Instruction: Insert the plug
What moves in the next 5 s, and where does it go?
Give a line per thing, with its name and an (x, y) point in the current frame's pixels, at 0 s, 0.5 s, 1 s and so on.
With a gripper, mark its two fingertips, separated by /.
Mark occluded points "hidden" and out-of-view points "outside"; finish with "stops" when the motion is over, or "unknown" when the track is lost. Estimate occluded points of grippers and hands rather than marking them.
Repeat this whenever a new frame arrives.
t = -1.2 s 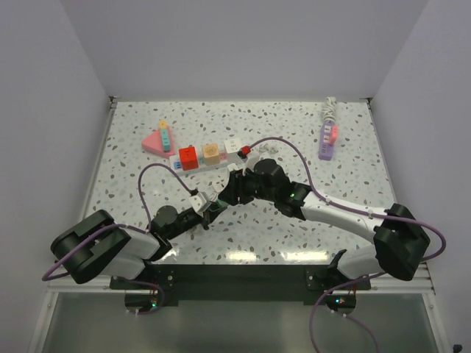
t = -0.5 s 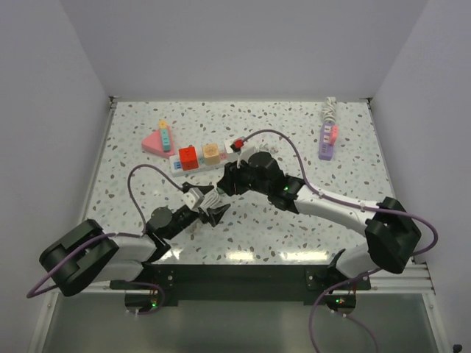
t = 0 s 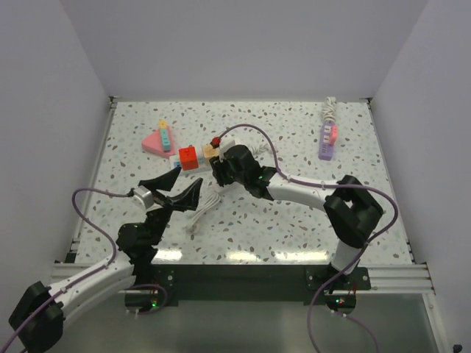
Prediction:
robot's left gripper: (181, 167)/(201, 178) (181, 172)/(202, 179) (180, 173)/(202, 180) (180, 174)/(202, 181) (180, 174)/(202, 181) (180, 174)/(202, 181) (179, 174)/(201, 181) (179, 174)/(201, 181) (178, 174)/(200, 180) (177, 174)/(199, 180) (174, 176)/(197, 181)

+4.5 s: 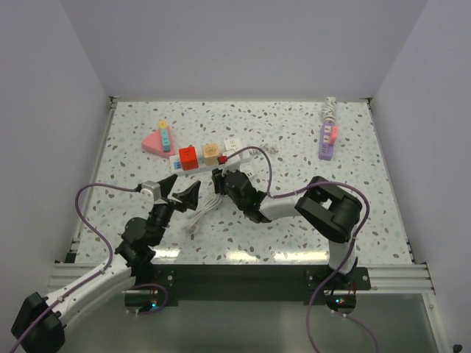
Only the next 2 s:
robot's left gripper: (177, 174)/(199, 180) (173, 176)/(197, 181) (169, 171)/(194, 173) (135, 145)/(163, 140) (126, 150)/(151, 141)
robot's right gripper: (213, 179)/(223, 174) (212, 178)/(223, 173) (204, 172)/(225, 159) (252, 145)/(277, 140) (307, 147)/(333, 154)

